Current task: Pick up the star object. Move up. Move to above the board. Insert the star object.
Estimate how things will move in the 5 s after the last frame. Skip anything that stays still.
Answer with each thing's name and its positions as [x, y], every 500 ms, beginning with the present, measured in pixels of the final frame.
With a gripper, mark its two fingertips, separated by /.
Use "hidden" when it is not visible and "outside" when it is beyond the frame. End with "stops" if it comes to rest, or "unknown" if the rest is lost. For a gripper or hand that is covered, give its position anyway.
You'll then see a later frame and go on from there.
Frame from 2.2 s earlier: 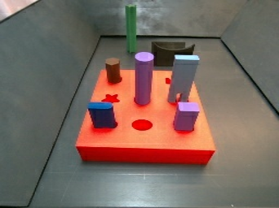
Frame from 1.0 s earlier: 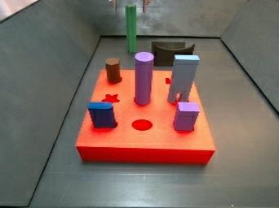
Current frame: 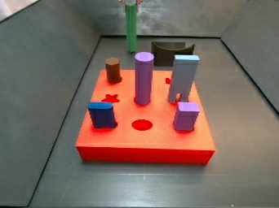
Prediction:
green star-shaped peg: [132, 29] [131, 27] [131, 19] [132, 8] [132, 3] [132, 3] [132, 5] [133, 9] [135, 12] [134, 13] [121, 13]
gripper: [138, 12]/[126, 12] [138, 13]/[126, 13] outside outside outside outside outside outside outside outside outside

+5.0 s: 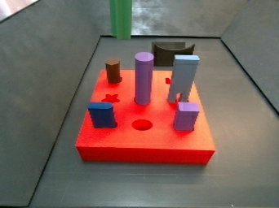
green star-shaped peg: [121, 13] [116, 19] [111, 26] [106, 32] [107, 39] [109, 45] [112, 52] [112, 57] [111, 61] [110, 63] [110, 63]
gripper: outside outside outside outside outside [118, 18]/[100, 12] [121, 24]/[103, 18] [122, 32]/[106, 26] [121, 38]/[106, 31] [120, 42]/[106, 35] [119, 42]/[106, 35]

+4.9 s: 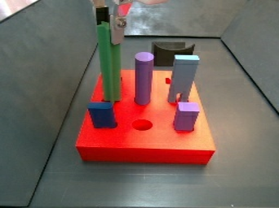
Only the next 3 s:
green star-shaped peg: [110, 63] [109, 63] [109, 63] [108, 63] [106, 64] [104, 72] [104, 80]
gripper: [119, 42]/[106, 35] [118, 43]/[106, 35] [118, 43]/[106, 35] [115, 43]/[104, 35] [111, 44]/[101, 35] [109, 49]/[101, 40] [107, 71]/[99, 61]

